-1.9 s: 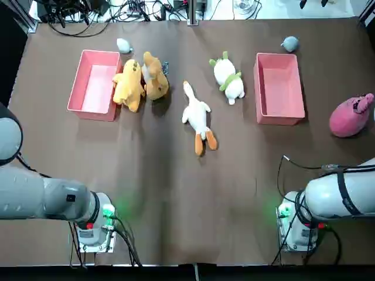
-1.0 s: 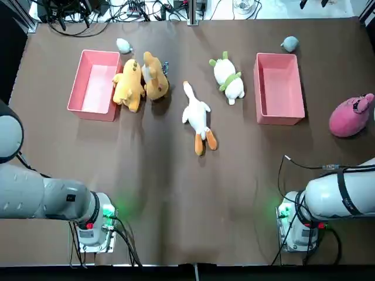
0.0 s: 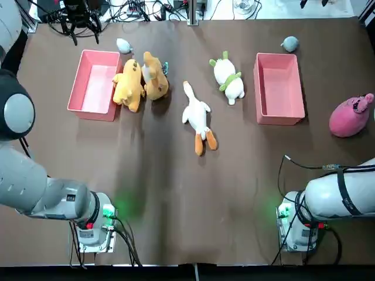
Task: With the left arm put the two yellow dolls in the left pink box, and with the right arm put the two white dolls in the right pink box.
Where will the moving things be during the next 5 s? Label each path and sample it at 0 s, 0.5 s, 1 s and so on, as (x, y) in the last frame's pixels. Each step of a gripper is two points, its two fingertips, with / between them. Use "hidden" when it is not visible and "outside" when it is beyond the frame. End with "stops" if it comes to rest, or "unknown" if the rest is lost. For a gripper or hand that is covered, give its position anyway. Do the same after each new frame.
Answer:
orange-yellow plush doll with tag: (155, 78) (155, 78) (155, 78) (155, 78) (155, 78) (155, 78) (155, 78) (155, 78) (156, 79) (150, 76) (133, 69)
white plush doll with green ears and scarf: (228, 78) (228, 78) (228, 78) (228, 78) (228, 78) (228, 77) (228, 75) (233, 67) (258, 58) (279, 69) (277, 81)
left gripper: (76, 45)/(98, 43) (91, 51)/(111, 50) (107, 57)/(124, 57) (116, 66)/(133, 67) (121, 69)/(136, 71) (127, 68)/(142, 68) (137, 67)/(152, 64) (145, 68)/(159, 63) (148, 68)/(157, 64) (142, 61)/(149, 59) (124, 51)/(132, 49)
right gripper: (302, 8)/(323, 6) (279, 21)/(298, 17) (255, 34)/(272, 28) (237, 60)/(251, 52) (228, 76)/(240, 67) (226, 79)/(237, 71) (226, 76)/(236, 70) (232, 68)/(240, 63) (257, 59)/(265, 54) (280, 69)/(286, 63) (280, 81)/(286, 75)

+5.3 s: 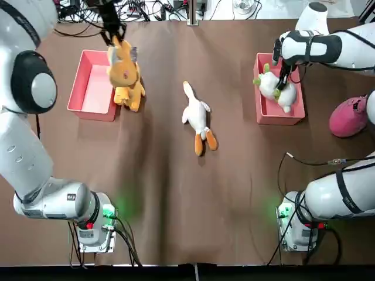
orange-yellow plush doll with tag: (122, 64) (97, 69) (80, 76) (83, 83) (89, 88) stops
white plush goose with orange feet: (198, 118) (198, 118) (198, 118) (198, 118) (198, 118) (198, 117) (200, 113) (201, 111) (208, 99) (232, 69) (262, 59)
left gripper: (112, 44)/(120, 42) (90, 49)/(97, 48) (77, 56)/(84, 58) (81, 64)/(88, 68) (85, 69)/(92, 74) (81, 60)/(94, 65) (82, 46)/(98, 52) (97, 50)/(114, 53) (114, 56)/(130, 58) (123, 63)/(138, 65) (123, 66)/(139, 69)
right gripper: (279, 90)/(286, 84) (281, 90)/(289, 82) (283, 87)/(293, 76) (245, 93)/(257, 83) (208, 108)/(220, 98) (190, 119)/(204, 110) (188, 115)/(204, 107) (192, 111)/(204, 105) (199, 94)/(211, 90) (227, 64)/(236, 58) (260, 55)/(268, 49)

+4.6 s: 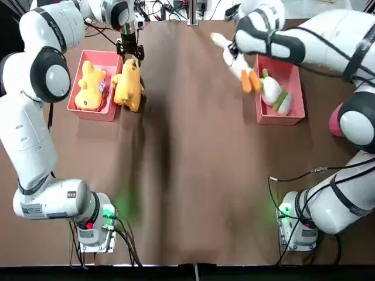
yellow plush doll: (128, 85) (128, 85) (128, 85) (128, 85) (124, 83) (112, 76) (98, 76) (93, 81) (98, 82) (100, 81) (101, 82)
white plush goose with orange feet: (237, 62) (268, 58) (281, 64) (283, 72) (281, 76) stops
left gripper: (124, 64)/(139, 67) (123, 67)/(138, 70) (123, 69)/(138, 74) (124, 70)/(136, 74) (121, 65)/(130, 68) (110, 56)/(118, 60) (96, 54)/(104, 59) (93, 61)/(101, 65) (97, 63)/(108, 68) (97, 62)/(112, 68) (78, 39)/(98, 44)
right gripper: (233, 57)/(241, 52) (267, 54)/(275, 49) (281, 62)/(288, 56) (282, 71)/(289, 65) (282, 66)/(292, 59) (293, 38)/(309, 30) (308, 17)/(328, 9) (317, 14)/(340, 9) stops

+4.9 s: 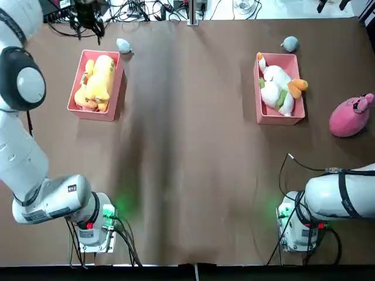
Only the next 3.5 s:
left gripper: (80, 40)/(99, 45) (69, 33)/(91, 35) (64, 28)/(86, 27) (62, 27)/(85, 25) (60, 27)/(84, 25) (54, 30)/(78, 27) (52, 36)/(76, 33) (54, 36)/(78, 33)

